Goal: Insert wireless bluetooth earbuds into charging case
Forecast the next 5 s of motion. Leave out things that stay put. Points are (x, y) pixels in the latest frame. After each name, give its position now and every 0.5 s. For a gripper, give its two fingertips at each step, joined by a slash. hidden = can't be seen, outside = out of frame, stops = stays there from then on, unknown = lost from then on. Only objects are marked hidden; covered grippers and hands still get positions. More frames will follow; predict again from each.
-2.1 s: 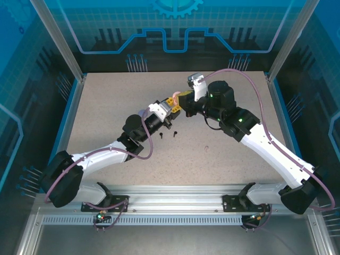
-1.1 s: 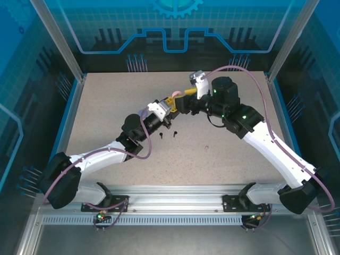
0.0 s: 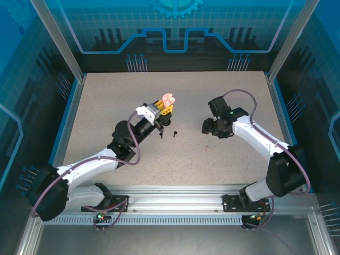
pink charging case: (168, 100) (166, 102) (166, 102) (166, 102) (166, 103) (166, 103) (168, 102) (172, 101) (175, 99) stops
pink earbud: (167, 103) (165, 105) (164, 105) (164, 105) (165, 105) (165, 105) (167, 105) (170, 103) (174, 101) stops
pink earbud: (207, 148) (207, 148) (207, 148) (207, 148) (207, 148) (207, 148) hidden hidden (186, 89) (183, 92) (181, 94)
robot's left gripper: (167, 101)/(171, 104) (166, 102)/(169, 105) (165, 103)/(168, 105) (165, 103)/(168, 105) (165, 103)/(169, 106) (165, 103)/(169, 106) (167, 105)/(170, 108) (168, 105)/(172, 108) (175, 100)/(178, 103) stops
robot's right gripper: (207, 129)/(219, 132) (203, 146)/(214, 150) (204, 146)/(212, 148) (205, 145)/(210, 147) (205, 145)/(209, 146) (207, 143)/(208, 143) (205, 114)/(206, 115) (197, 84)/(199, 85) (189, 82)/(190, 82) (183, 87)/(184, 87) (182, 89)/(182, 89)

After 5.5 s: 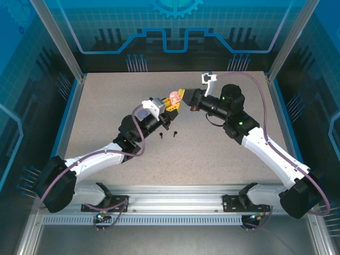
pink charging case: (175, 98) (175, 98) (175, 98) (175, 101) (176, 106) (176, 112) (178, 115) (180, 116) (191, 115) hidden hidden
pink earbud: (174, 100) (174, 100) (174, 100) (174, 103) (175, 108) (175, 113) hidden hidden hidden hidden hidden
pink earbud: (178, 97) (178, 97) (178, 98) (178, 101) (179, 106) (180, 112) hidden hidden hidden hidden hidden
robot's left gripper: (175, 99)/(178, 101) (175, 99)/(178, 102) (175, 99)/(178, 102) (175, 98)/(178, 101) (174, 103)/(177, 106) (175, 113)/(178, 116) (177, 114)/(179, 117) (179, 115)/(182, 118) (190, 115)/(193, 116) (212, 115)/(214, 115) (213, 120)/(216, 119)
robot's right gripper: (181, 89)/(182, 89) (182, 91)/(183, 91) (182, 93)/(182, 93) (181, 93)/(190, 93) (192, 86)/(204, 88) (181, 91)/(192, 94) (173, 101)/(180, 101) (180, 106)/(189, 106) (219, 107)/(231, 115) (226, 122)/(236, 131) (227, 120)/(237, 129)

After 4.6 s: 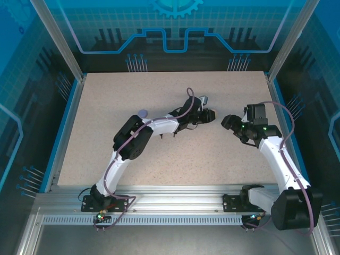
black charging case: hidden hidden hidden (166, 122) (166, 122) (166, 122) (166, 122) (166, 122) (166, 122) (169, 122) (184, 126)
robot's left gripper: (213, 115)/(216, 115) (212, 120)/(216, 120) (204, 119)/(215, 119) (184, 103)/(202, 104) (147, 108)/(164, 105) (124, 114)/(139, 106) (119, 122)/(132, 111) (119, 121)/(132, 110) (120, 120)/(133, 110) (119, 119)/(131, 109) (126, 118)/(139, 110)
robot's right gripper: (226, 122)/(236, 131) (227, 119)/(237, 128) (227, 118)/(237, 127) (226, 118)/(236, 127) (193, 114)/(206, 119) (172, 110)/(185, 114) (166, 112)/(179, 115) (162, 116)/(175, 118) (162, 119)/(172, 121) (163, 119)/(170, 121) (172, 113)/(180, 116)

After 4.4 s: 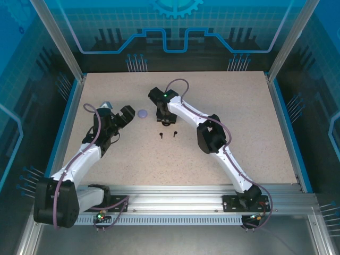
black charging case: (166, 122) (181, 125) (193, 128) (192, 130) (190, 132) (189, 133) (188, 133) (188, 132) (186, 131) (183, 128) (181, 125)
robot's left gripper: (118, 119)/(131, 109) (122, 118)/(135, 109) (146, 124)/(159, 118) (163, 134)/(176, 131) (174, 139)/(186, 137) (178, 138)/(186, 137) (181, 134)/(188, 132) (185, 132)/(189, 131) (187, 131)/(189, 130) (185, 132)/(187, 131) (179, 123)/(181, 123)
robot's right gripper: (163, 119)/(171, 121) (168, 114)/(176, 116) (195, 128)/(203, 131) (196, 141)/(202, 146) (192, 134)/(197, 140) (189, 128)/(193, 135) (187, 129)/(192, 135) (187, 127)/(192, 134) (187, 127)/(191, 133) (192, 112)/(199, 123) (199, 117)/(207, 123)

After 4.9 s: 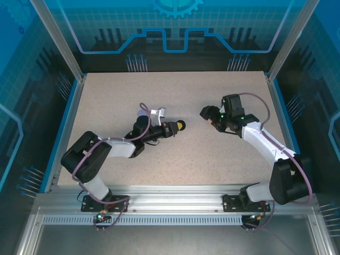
black charging case: (181, 125) (181, 125) (182, 125) (182, 125) (182, 125) (182, 125) (182, 125) (183, 123) (186, 117) (189, 115) (189, 115)
robot's left gripper: (180, 124)/(182, 124) (182, 123)/(183, 123) (182, 124)/(184, 124) (183, 124)/(184, 124) (183, 124)/(184, 124) (183, 124)/(184, 124) (182, 123)/(184, 124) (181, 123)/(185, 124) (174, 120)/(182, 124) (163, 112)/(175, 117) (177, 112)/(185, 118)
robot's right gripper: (203, 113)/(211, 121) (192, 119)/(198, 121) (187, 123)/(192, 124) (189, 122)/(194, 123) (192, 123)/(196, 123) (188, 126)/(192, 127) (186, 125)/(188, 125) (186, 124)/(186, 124) (193, 117)/(193, 117) (196, 115)/(196, 115) (196, 114)/(196, 113)

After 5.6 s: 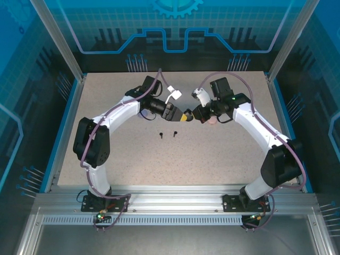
black charging case: (188, 115) (186, 117) (186, 117) (185, 117) (185, 117) (185, 117) (186, 117) (186, 116) (180, 116) (166, 111) (151, 99)
robot's left gripper: (183, 117)/(187, 120) (185, 118)/(187, 120) (185, 120)/(187, 121) (185, 119)/(186, 120) (185, 120)/(186, 121) (185, 121)/(186, 122) (185, 120)/(186, 121) (185, 119)/(186, 120) (179, 119)/(179, 120) (165, 112)/(167, 114) (147, 97)/(149, 99)
robot's right gripper: (194, 113)/(194, 113) (192, 115)/(192, 115) (191, 115)/(191, 114) (191, 115)/(191, 115) (191, 114)/(191, 114) (191, 114)/(191, 114) (191, 114)/(191, 114) (192, 114)/(192, 114) (201, 102)/(209, 100) (195, 112)/(204, 112) (183, 129)/(192, 131)

